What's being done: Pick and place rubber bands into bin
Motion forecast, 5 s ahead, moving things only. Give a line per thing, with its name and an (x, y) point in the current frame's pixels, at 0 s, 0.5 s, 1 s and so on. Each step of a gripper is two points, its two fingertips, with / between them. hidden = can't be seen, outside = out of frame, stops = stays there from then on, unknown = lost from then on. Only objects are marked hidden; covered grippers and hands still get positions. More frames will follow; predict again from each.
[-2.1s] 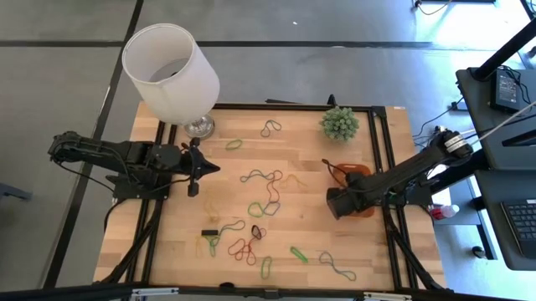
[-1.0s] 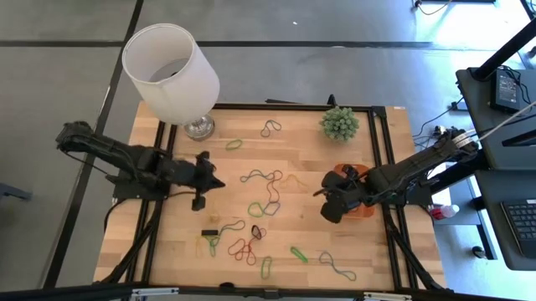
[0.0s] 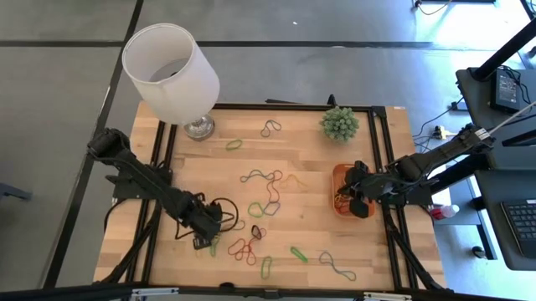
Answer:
small black block: hidden hidden hidden hidden (300, 174) (301, 175) (303, 176) (303, 175) (320, 166) hidden hidden
robot's left gripper: (207, 222)/(208, 230) (207, 227)/(207, 234) (204, 234)/(204, 235) (226, 215)/(226, 215) (287, 180)/(287, 180) (302, 179)/(302, 179) (302, 179)/(302, 179) (301, 176)/(302, 177) (299, 171)/(302, 178) stops
robot's right gripper: (338, 193)/(338, 193) (338, 194)/(338, 193) (338, 194)/(338, 193) (327, 191)/(327, 189) (314, 188)/(314, 182) (308, 181)/(309, 170) (307, 179)/(308, 169) (303, 176)/(303, 175) (318, 169)/(318, 169) (358, 179)/(358, 178) (356, 185)/(356, 185)

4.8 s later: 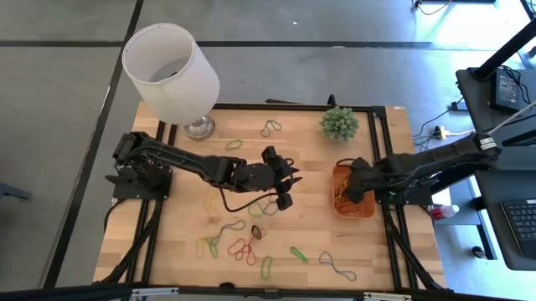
robot's left gripper: (299, 171)/(301, 177) (299, 171)/(301, 177) (294, 166)/(297, 171) (262, 161)/(266, 166) (250, 168)/(251, 173) (248, 175)/(248, 178) (256, 176)/(256, 176) (297, 178)/(297, 178) (317, 181)/(317, 181) (320, 184)/(320, 184) (312, 179)/(315, 186)
robot's right gripper: (355, 185)/(355, 185) (354, 186)/(357, 183) (351, 186)/(358, 179) (347, 184)/(355, 178) (344, 183)/(353, 179) (339, 182)/(347, 180) (332, 184)/(338, 177) (314, 181)/(314, 169) (313, 192)/(311, 180) (312, 187)/(312, 187) (329, 182)/(329, 182)

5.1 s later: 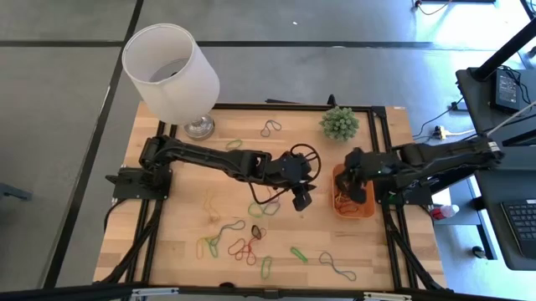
robot's left gripper: (311, 178)/(315, 186) (311, 175)/(315, 183) (308, 176)/(311, 184) (305, 178)/(309, 186) (297, 180)/(300, 188) (274, 193)/(274, 193) (237, 189)/(237, 189) (221, 185)/(221, 185) stops
robot's right gripper: (336, 179)/(336, 179) (351, 188)/(351, 188) (350, 193)/(352, 190) (352, 193)/(355, 185) (354, 188)/(357, 181) (348, 190)/(352, 184) (303, 176)/(305, 171) (276, 181)/(280, 178) (269, 187)/(274, 184) (274, 190)/(274, 190) (272, 173)/(272, 172)

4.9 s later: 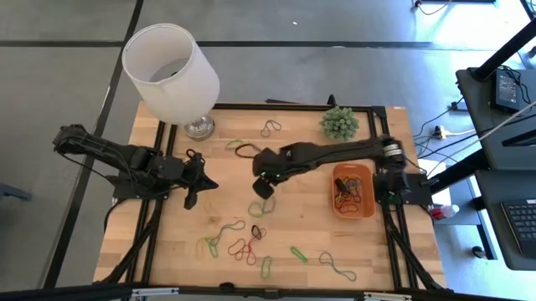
robot's right gripper: (269, 178)/(269, 178) (319, 161)/(319, 161) (358, 176)/(358, 176) (349, 191)/(350, 190) (349, 194)/(356, 189) (339, 173)/(346, 170) (294, 168)/(298, 165) (293, 178)/(296, 174) (294, 183)/(297, 179) (296, 175)/(297, 175) (319, 163)/(319, 163)

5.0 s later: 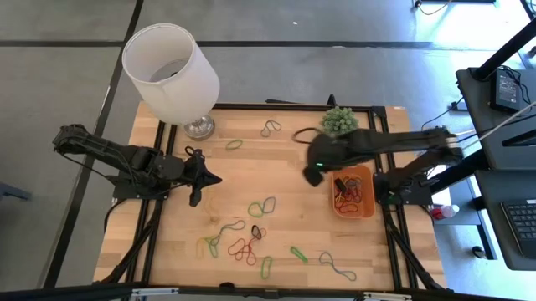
robot's left gripper: (222, 181)/(222, 181) (222, 181)/(222, 181) (222, 181)/(222, 181) (222, 180)/(222, 181) (228, 188)/(228, 188) (239, 200)/(239, 200) (230, 209)/(230, 209) (205, 221)/(210, 223) (194, 241)/(201, 245) (199, 244)/(200, 244) (216, 218)/(216, 218)
robot's right gripper: (319, 163)/(319, 163) (355, 184)/(355, 184) (353, 204)/(353, 204) (352, 203)/(359, 200) (351, 199)/(358, 196) (331, 192)/(335, 186) (325, 176)/(325, 175) (325, 177)/(326, 175) (325, 177)/(326, 175) (324, 177)/(325, 175) (320, 176)/(321, 174)

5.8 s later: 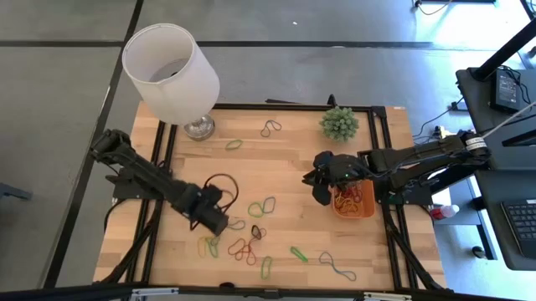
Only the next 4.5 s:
yellow rubber band: (204, 246) hidden hidden hidden hidden (235, 174) (237, 175) hidden hidden hidden
twisted blue rubber band: (231, 228) (231, 228) (231, 228) (221, 221) (230, 201) (234, 203) stops
robot's left gripper: (207, 214)/(210, 217) (198, 234)/(202, 240) (201, 241)/(201, 242) (201, 216)/(201, 216) (216, 184)/(216, 184) (238, 169)/(238, 169) (239, 170)/(239, 170) (242, 167)/(243, 171) (245, 164)/(246, 171) (246, 158)/(248, 164)
robot's right gripper: (302, 182)/(304, 178) (302, 182)/(303, 178) (302, 182)/(303, 178) (300, 181)/(301, 177) (276, 184)/(276, 179) (243, 185)/(245, 172) (239, 175)/(240, 172) (244, 173)/(244, 173) (297, 156)/(297, 156) (351, 165)/(351, 165)

